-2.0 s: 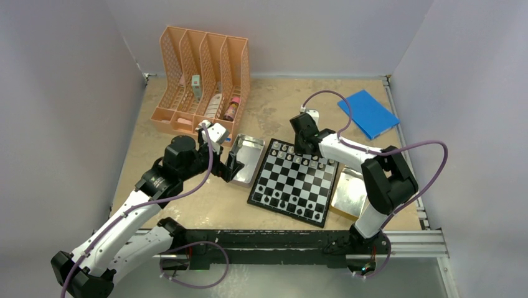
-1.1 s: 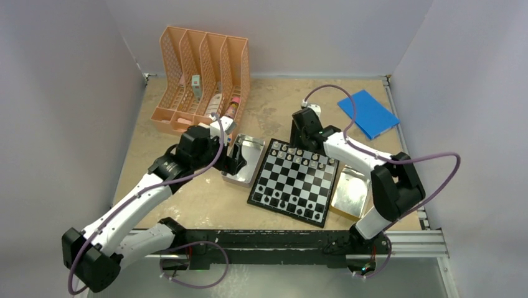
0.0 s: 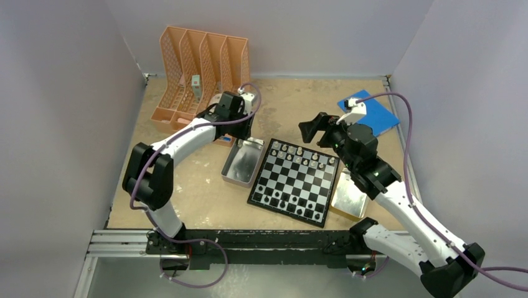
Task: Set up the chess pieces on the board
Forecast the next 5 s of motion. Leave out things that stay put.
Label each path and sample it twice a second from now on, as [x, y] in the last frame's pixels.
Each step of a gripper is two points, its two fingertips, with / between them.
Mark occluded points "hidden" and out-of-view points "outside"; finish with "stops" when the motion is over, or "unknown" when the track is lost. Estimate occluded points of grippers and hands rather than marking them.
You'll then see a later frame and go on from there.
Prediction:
robot's left gripper: [243, 133]/[250, 135] [240, 136]/[246, 138] [240, 138]/[245, 140] [242, 139]/[246, 140] [246, 142]/[250, 143] [242, 141]/[249, 144] [245, 143]/[249, 144] [245, 144]/[249, 146] [244, 146]/[249, 148] [246, 144]/[248, 145] [264, 128]/[266, 129]
robot's right gripper: [301, 123]/[323, 124] [301, 122]/[322, 123] [301, 122]/[322, 123] [299, 123]/[321, 123] [297, 125]/[318, 125] [294, 128]/[315, 128] [293, 129]/[314, 128] [293, 128]/[314, 128] [293, 129]/[314, 128] [293, 131]/[314, 130] [304, 133]/[325, 131]

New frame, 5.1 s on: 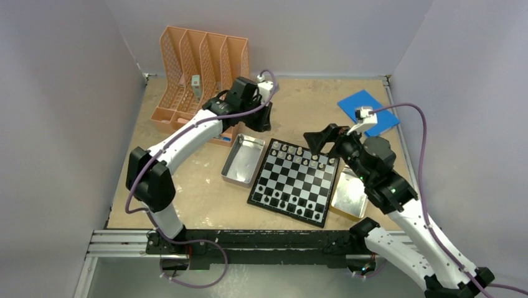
robot's left gripper: [268, 127]/[270, 128] [304, 135]/[306, 136] [320, 148]/[322, 150] [326, 148]/[328, 150] [326, 153]/[328, 155] [325, 154]/[326, 156] stops
robot's right gripper: [306, 133]/[327, 131] [329, 131]/[350, 129] [344, 133]/[365, 131] [347, 135]/[367, 133] stops

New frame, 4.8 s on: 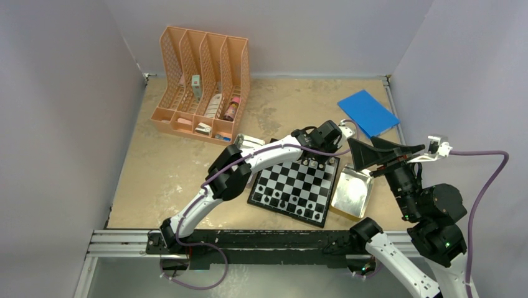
robot's left gripper: [325, 157]/[327, 159] [324, 157]/[326, 159] [324, 157]/[327, 160] [323, 148]/[330, 154] [285, 137]/[291, 140] [247, 138]/[253, 139] [241, 138]/[246, 138] [239, 135]/[246, 136] [214, 148]/[219, 146] [220, 156]/[224, 153] [222, 158]/[225, 155]
robot's right gripper: [350, 136]/[370, 134] [350, 136]/[370, 134] [350, 136]/[370, 134] [346, 134]/[366, 132] [334, 138]/[354, 135] [329, 137]/[349, 133] [329, 137]/[349, 133] [310, 132]/[331, 131] [264, 134]/[274, 134] [240, 137]/[241, 137] [240, 136]/[241, 136]

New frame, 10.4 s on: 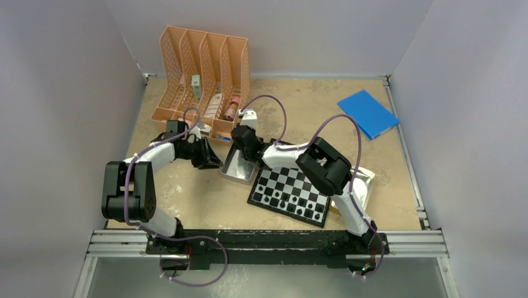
robot's left gripper: [219, 165]/[222, 163] [220, 165]/[223, 163] [220, 166]/[223, 164] [220, 166]/[223, 164] [217, 160]/[224, 157] [214, 152]/[225, 148] [221, 151]/[230, 149] [227, 154]/[237, 153] [230, 156]/[240, 156] [232, 157]/[243, 157] [233, 158]/[243, 159]
robot's right gripper: [240, 134]/[241, 134] [241, 135]/[241, 135] [246, 140]/[247, 140] [245, 141]/[246, 141] [248, 134]/[249, 134] [277, 140]/[278, 140] [311, 151]/[312, 152] [324, 158]/[325, 159] [332, 161]/[333, 162] stops

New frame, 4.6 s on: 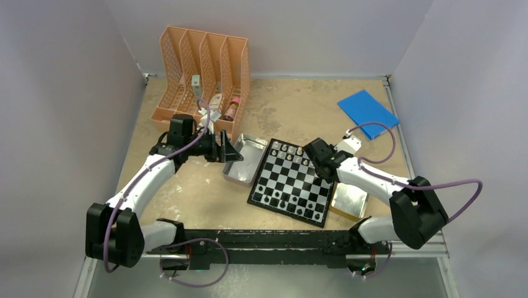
robot's left gripper: [232, 157]/[243, 158] [233, 158]/[244, 159] [233, 158]/[244, 160] [232, 158]/[244, 160] [233, 159]/[245, 161] [228, 155]/[240, 158] [227, 153]/[236, 155] [234, 138]/[241, 138] [251, 140]/[256, 140] [256, 141]/[261, 141] [260, 145]/[265, 145]
robot's right gripper: [331, 163]/[332, 164] [331, 163]/[332, 164] [331, 164]/[333, 166] [331, 164]/[333, 166] [332, 162]/[336, 165] [326, 130]/[336, 136] [309, 113]/[327, 118] [303, 107]/[322, 108] [313, 107]/[332, 107] stops

